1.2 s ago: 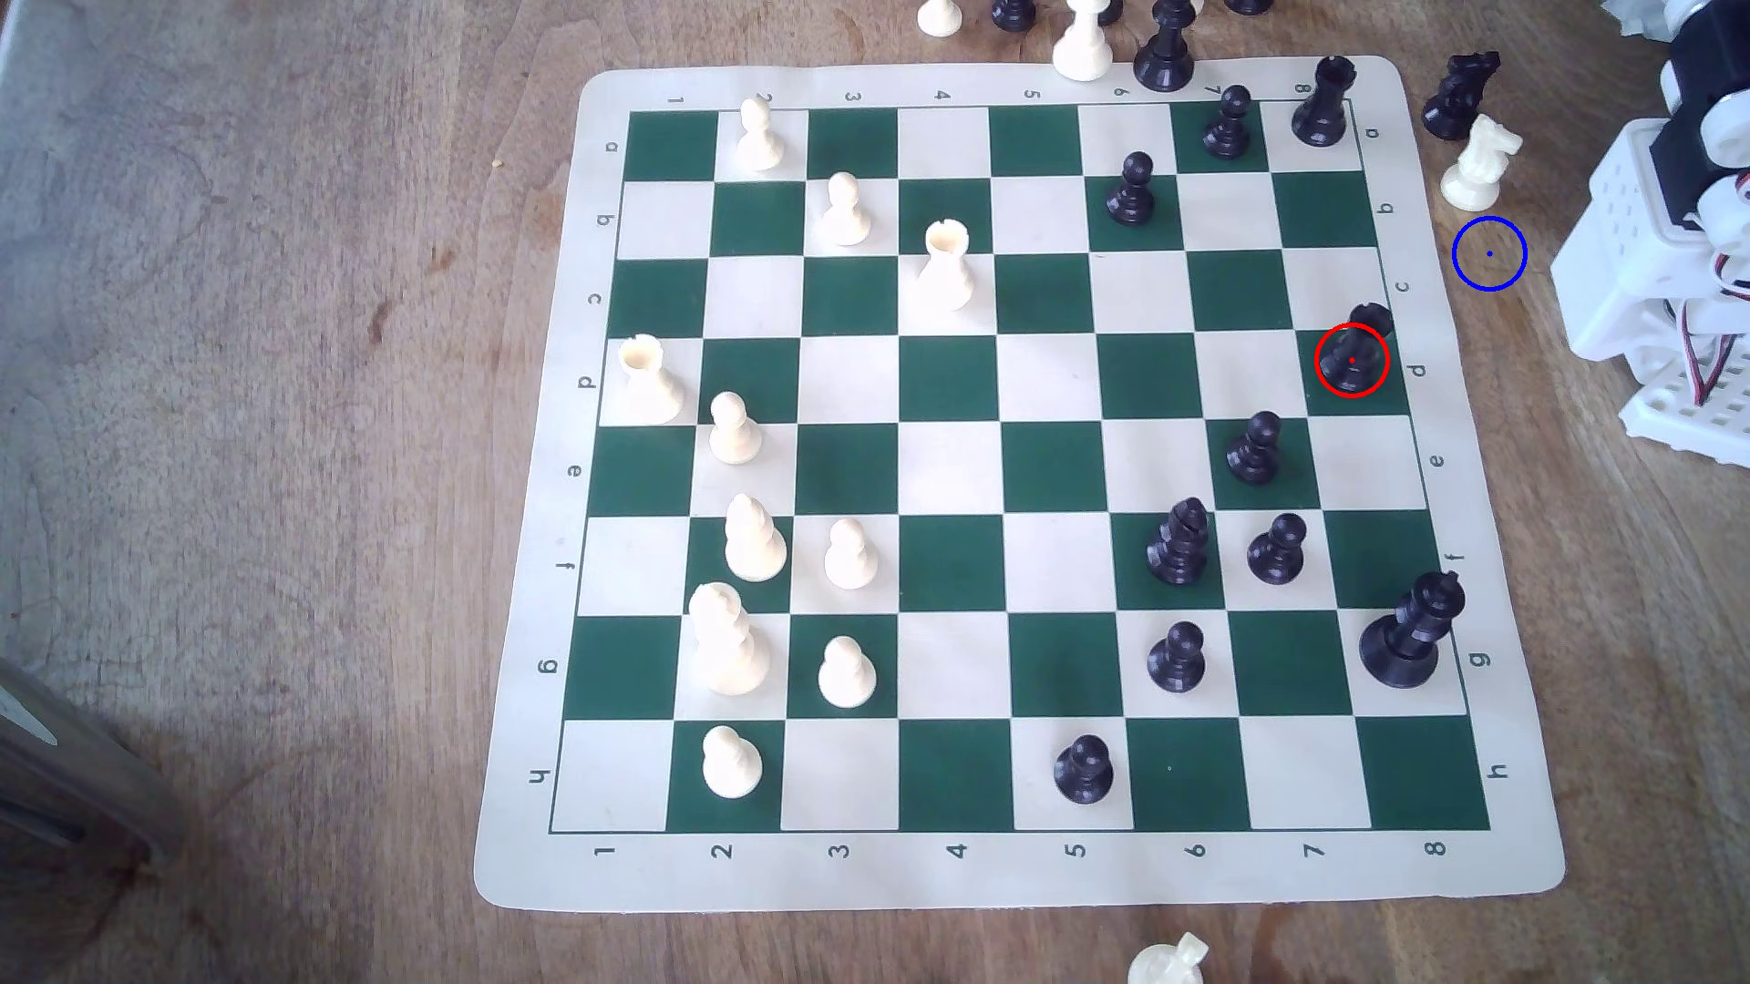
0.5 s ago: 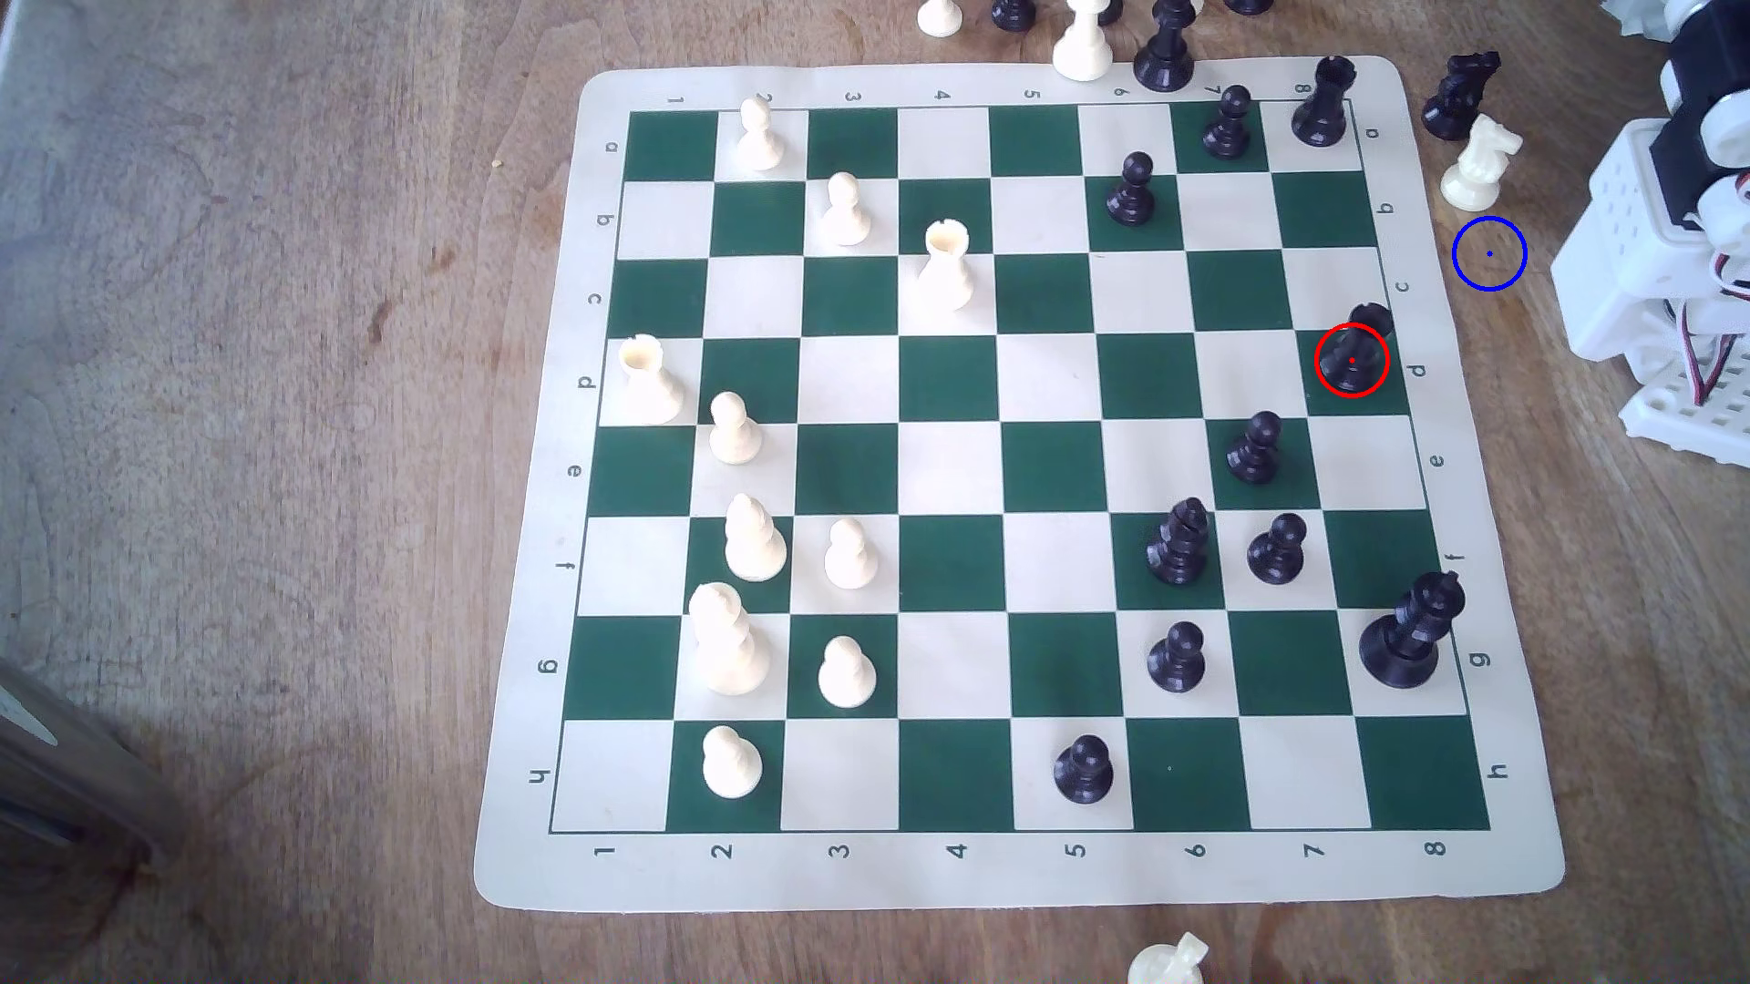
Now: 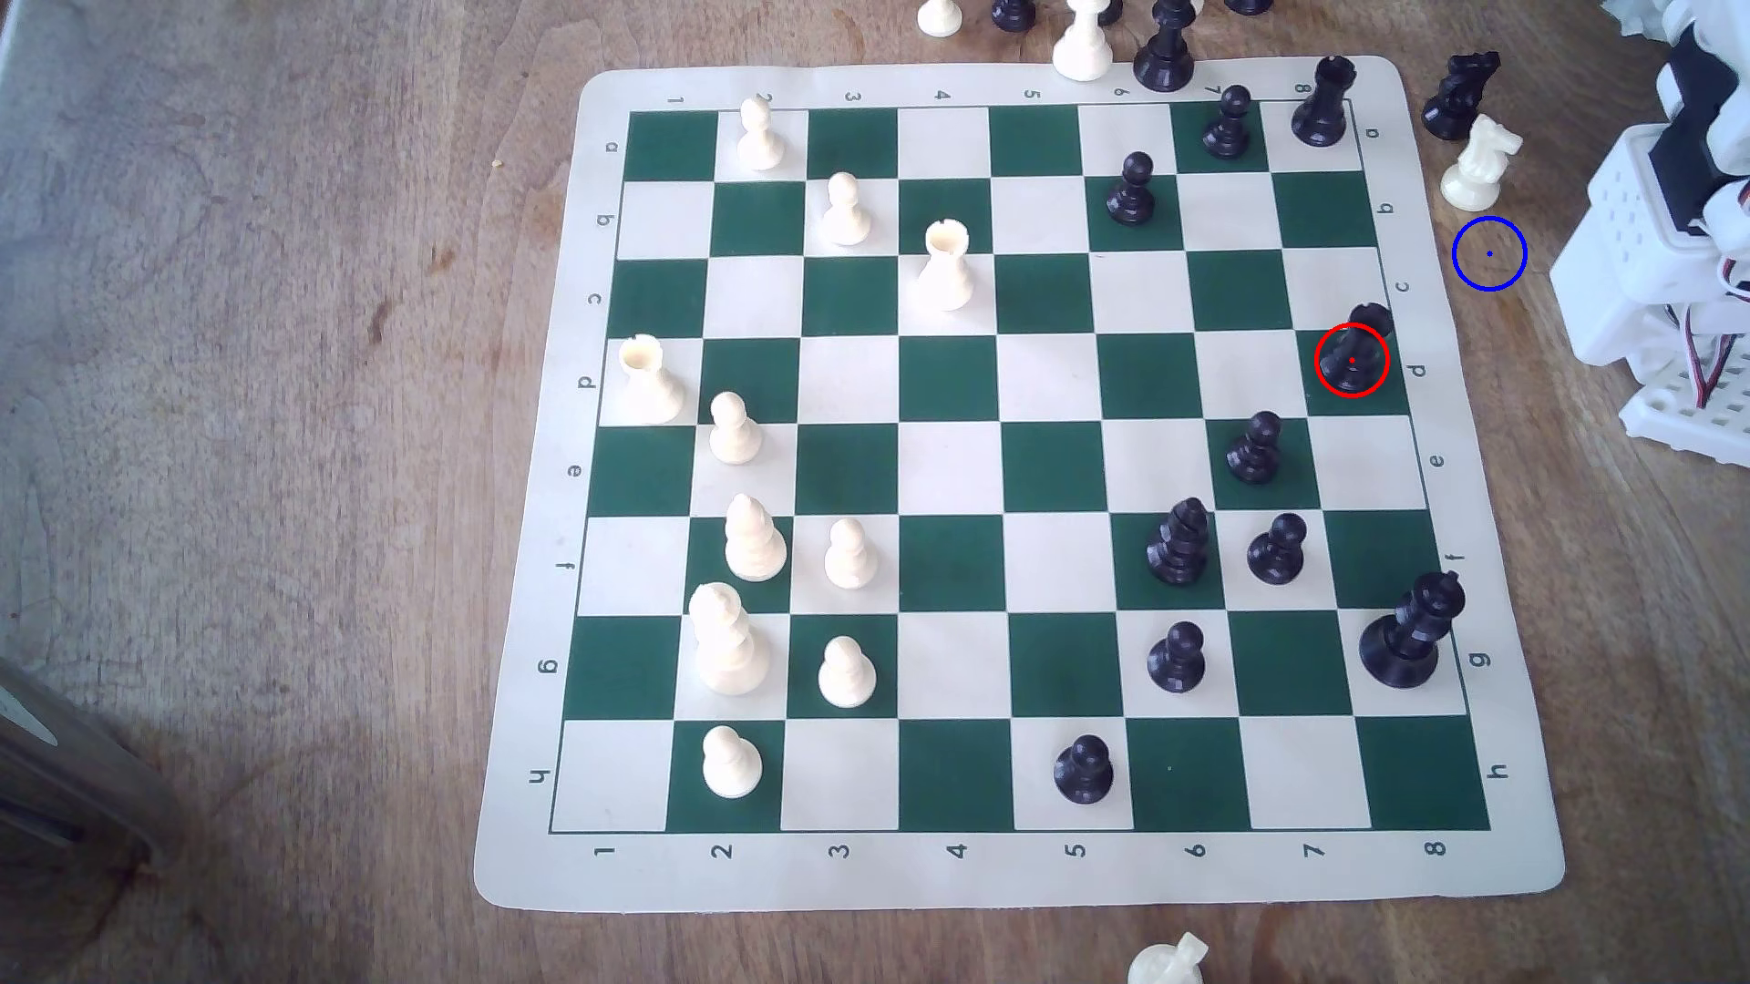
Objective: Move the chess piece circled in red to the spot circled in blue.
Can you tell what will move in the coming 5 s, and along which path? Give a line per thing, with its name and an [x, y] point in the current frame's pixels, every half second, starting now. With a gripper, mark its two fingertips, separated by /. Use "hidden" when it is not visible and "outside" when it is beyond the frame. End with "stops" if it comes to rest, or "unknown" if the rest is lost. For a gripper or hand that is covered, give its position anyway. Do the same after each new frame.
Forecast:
black rook: [1356, 347] [1356, 347] [1356, 347] [1356, 347] [1356, 347] [1356, 334] [1355, 303] [1353, 271] [1353, 266] [1356, 280] [1356, 282]
gripper: outside outside [1322, 274]/[1318, 228] [1349, 310]/[1342, 251] [1342, 326]/[1339, 281] [1369, 334]/[1365, 302] [1379, 300]/[1379, 297] [1310, 234]/[1313, 174] [1332, 261]/[1334, 217] [1345, 266]/[1345, 259] [1341, 263]/[1344, 215]

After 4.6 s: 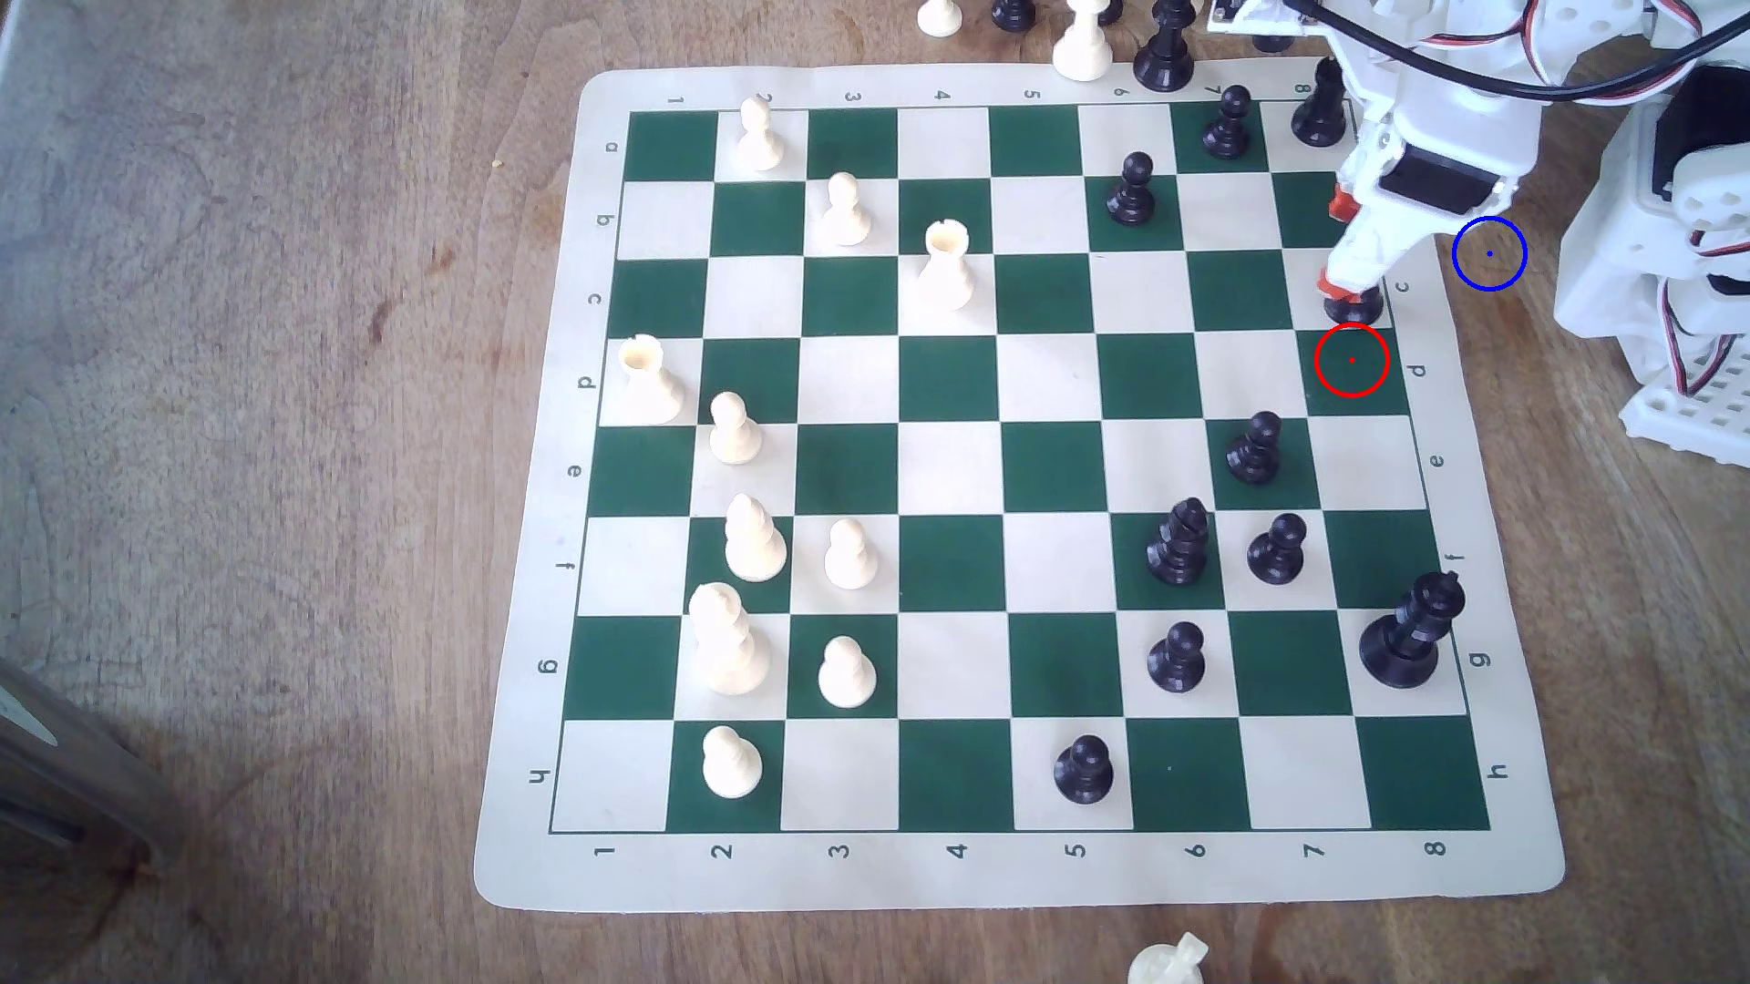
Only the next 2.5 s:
black rook: [1356, 284] [1356, 282] [1359, 282] [1392, 242] [1425, 203] [1452, 172]
gripper: [1333, 265]/[1335, 227] [1350, 268]/[1353, 224] [1367, 280]/[1368, 241] [1358, 285]/[1359, 247] [1369, 259]/[1369, 245] [1448, 192]/[1452, 180]

